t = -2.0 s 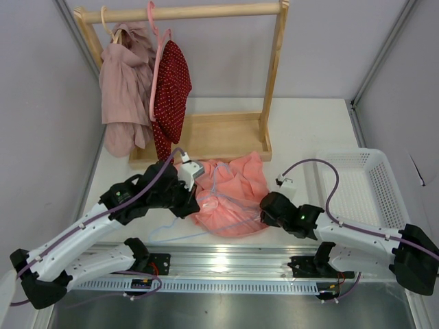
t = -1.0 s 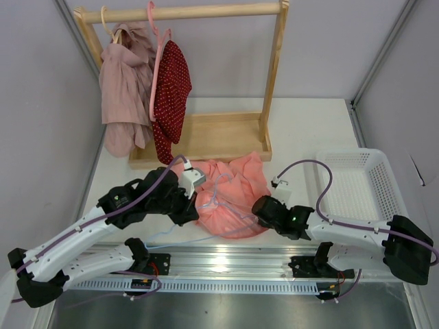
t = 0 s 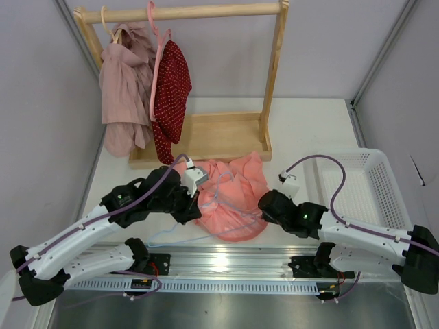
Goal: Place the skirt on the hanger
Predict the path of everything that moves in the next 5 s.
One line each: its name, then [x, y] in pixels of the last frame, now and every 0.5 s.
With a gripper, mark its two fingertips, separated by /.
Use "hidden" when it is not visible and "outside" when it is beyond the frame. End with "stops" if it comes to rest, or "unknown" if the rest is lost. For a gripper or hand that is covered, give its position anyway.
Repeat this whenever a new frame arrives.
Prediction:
light blue wire hanger: [207, 214] [211, 212] [214, 208] [218, 204] [220, 201] [223, 199] [228, 200] [229, 197] [230, 197] [231, 197] [233, 193]
robot's left gripper: [201, 215]/[201, 215] [204, 213]/[204, 213] [209, 209]/[209, 209] [213, 206]/[213, 206] [215, 199]/[215, 199] [223, 198]/[223, 198] [226, 197]/[226, 197] [223, 192]/[223, 192] [221, 191]/[221, 191] [221, 190]/[221, 190] [224, 188]/[224, 188]
robot's right gripper: [264, 209]/[264, 209] [266, 207]/[266, 207] [268, 204]/[268, 204] [272, 200]/[272, 200] [271, 197]/[271, 197] [271, 195]/[271, 195] [273, 195]/[273, 195] [274, 194]/[277, 195] [276, 193]/[281, 196] [277, 192]/[284, 196] [278, 194]/[285, 198]

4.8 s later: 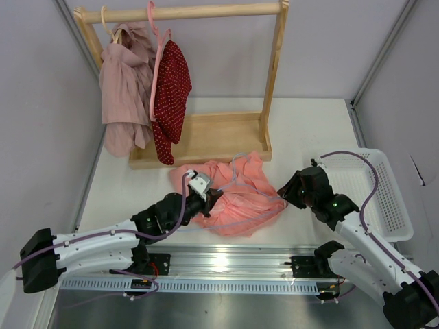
light blue wire hanger: [231, 197] [235, 189] [238, 187] [241, 190] [242, 191] [242, 191] [243, 191] [244, 191] [245, 192] [248, 194] [249, 195]
robot's left gripper: [222, 190]/[222, 190] [224, 181]/[224, 181] [229, 183]/[229, 183] [232, 187]/[232, 187] [233, 188]/[233, 188] [233, 188]/[233, 188] [234, 188]/[234, 188] [236, 188]/[236, 188] [241, 187]/[241, 187] [245, 189]/[245, 189] [248, 190]/[248, 190]
robot's right gripper: [278, 192]/[285, 196] [278, 198]/[285, 202] [286, 195]/[293, 199] [288, 184]/[291, 185] [288, 181]/[292, 183] [286, 182]/[293, 186] [288, 182]/[289, 182] [286, 182]/[286, 182] [282, 186]/[282, 186] [284, 189]/[289, 191] [271, 174]/[282, 177]

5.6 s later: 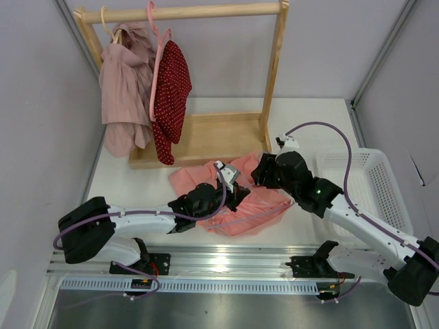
light blue wire hanger: [250, 195] [250, 195] [250, 195] [250, 195] [252, 196] [259, 198] stops
robot's left gripper: [250, 190]/[250, 190] [250, 191]/[250, 191] [250, 190]/[250, 190] [244, 185]/[250, 190] [233, 181]/[243, 188] [226, 181]/[236, 188] [214, 194]/[225, 201] [215, 210]/[224, 217] [222, 187]/[232, 197] [236, 204]/[246, 213] [248, 210]/[248, 210]
robot's right gripper: [252, 173]/[265, 173] [256, 173]/[260, 173] [258, 173]/[260, 173] [257, 173]/[260, 173] [257, 174]/[260, 174] [259, 176]/[260, 176] [261, 176]/[262, 176] [264, 175]/[264, 175] [264, 175]/[265, 175] stops

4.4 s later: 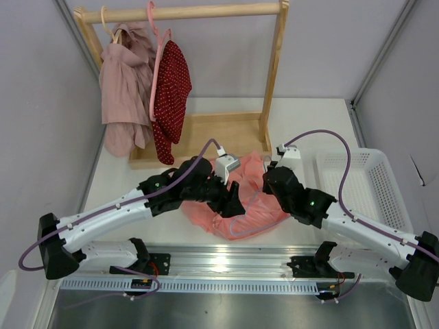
robot's left gripper: [234, 202]/[244, 211] [247, 209]/[249, 211] [247, 209]/[247, 209] [244, 206]/[244, 206] [242, 205]/[242, 205] [240, 205]/[240, 205] [236, 202]/[240, 207] [222, 184]/[232, 193] [206, 197]/[215, 202] [208, 211]/[218, 215] [213, 209]/[221, 212]
robot's right gripper: [265, 175]/[266, 175] [265, 175]/[266, 175] [266, 176]/[276, 176] [261, 181]/[276, 179] [259, 185]/[271, 182] [264, 182]/[267, 181] [264, 183]/[267, 182] [265, 181]/[268, 181] [267, 177]/[271, 178] stops

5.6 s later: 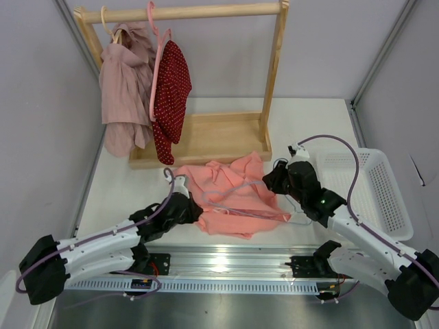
light blue wire hanger: [259, 194] [254, 194] [253, 193] [252, 193] [252, 190] [252, 188] stops
robot's left gripper: [201, 209]/[201, 209] [194, 200]/[194, 200] [203, 203]/[209, 205] [216, 211]/[219, 212] [212, 218]/[212, 218] [214, 215]/[217, 216] [218, 207]/[224, 211] [221, 205]/[227, 209] [220, 204]/[226, 208] [220, 203]/[223, 205] [227, 203]/[227, 203]
robot's right gripper: [265, 177]/[268, 178] [259, 178]/[262, 178] [256, 176]/[259, 177] [256, 176]/[259, 176] [255, 174]/[259, 174] [253, 170]/[257, 171] stops

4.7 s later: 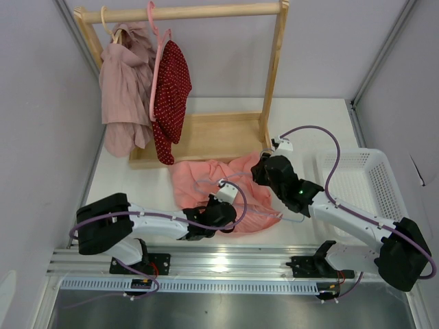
robot's left gripper: [222, 203]/[222, 203] [227, 205]/[227, 205] [214, 206]/[214, 206] [200, 198]/[200, 198] [195, 194]/[195, 194] [199, 189]/[199, 189] [216, 202]/[220, 205] [219, 208]/[226, 214] [221, 206]/[228, 212] [220, 206]/[226, 211] [222, 209]/[223, 209]

